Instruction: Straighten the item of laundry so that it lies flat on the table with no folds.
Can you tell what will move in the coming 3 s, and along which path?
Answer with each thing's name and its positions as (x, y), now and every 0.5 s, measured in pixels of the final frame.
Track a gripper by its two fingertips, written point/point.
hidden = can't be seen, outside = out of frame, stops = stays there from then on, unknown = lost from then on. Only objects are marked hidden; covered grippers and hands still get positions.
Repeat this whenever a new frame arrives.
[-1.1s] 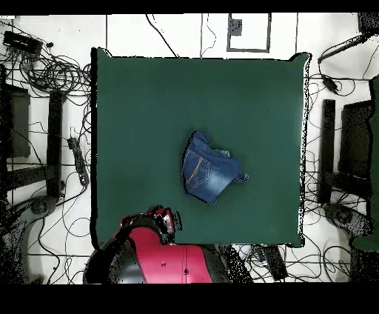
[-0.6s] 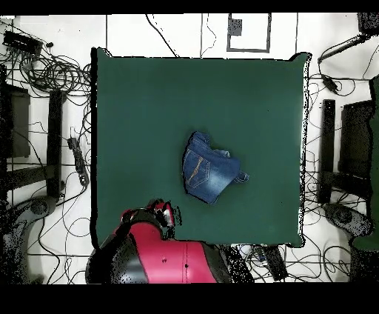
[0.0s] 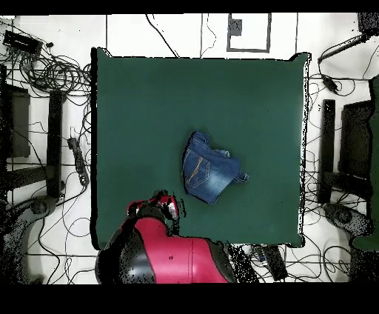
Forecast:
gripper: (164, 191)/(164, 191) (169, 187)/(169, 187) (175, 184)/(175, 184) (174, 184)/(174, 184) (176, 188)/(176, 188) (187, 187)/(187, 187) (205, 186)/(205, 186)

